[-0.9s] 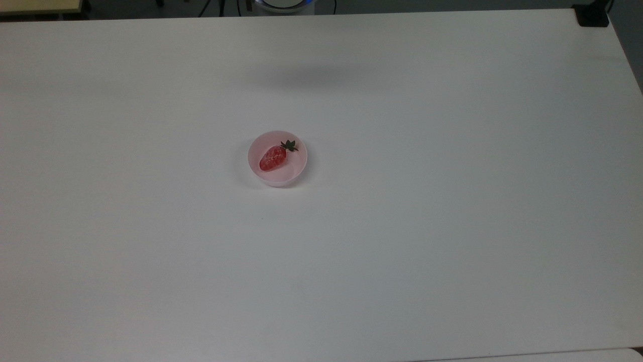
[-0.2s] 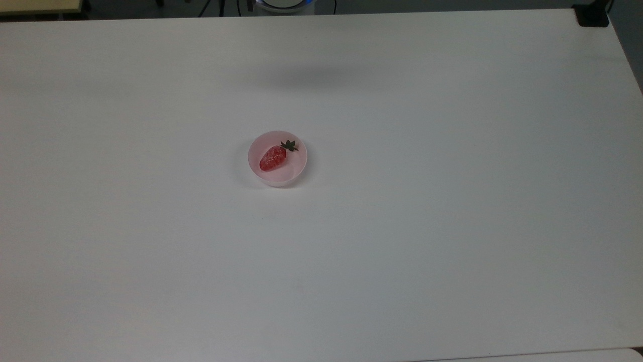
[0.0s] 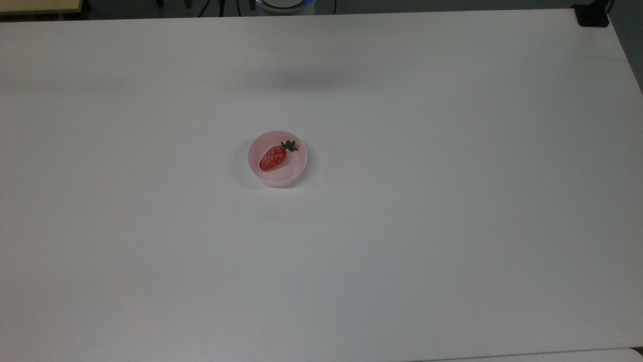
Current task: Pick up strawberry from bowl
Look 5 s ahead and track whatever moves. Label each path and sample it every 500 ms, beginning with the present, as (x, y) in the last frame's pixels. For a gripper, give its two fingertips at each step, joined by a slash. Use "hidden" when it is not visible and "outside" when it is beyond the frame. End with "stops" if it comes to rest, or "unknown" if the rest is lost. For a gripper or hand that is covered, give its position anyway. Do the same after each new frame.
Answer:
red toy strawberry: (277, 156) (277, 156) (277, 156) (277, 156) (275, 156) (268, 157) (240, 136) (178, 110) (141, 111) (145, 117) (146, 117)
gripper: (194, 9)/(251, 10) (210, 93)/(259, 83) (242, 124)/(285, 132) (262, 146)/(293, 161) (262, 151)/(291, 166) (268, 158)/(284, 167) (247, 139)/(263, 147) (162, 106)/(179, 110) (134, 116)/(151, 119) (118, 115)/(157, 124) (142, 56)/(188, 69)

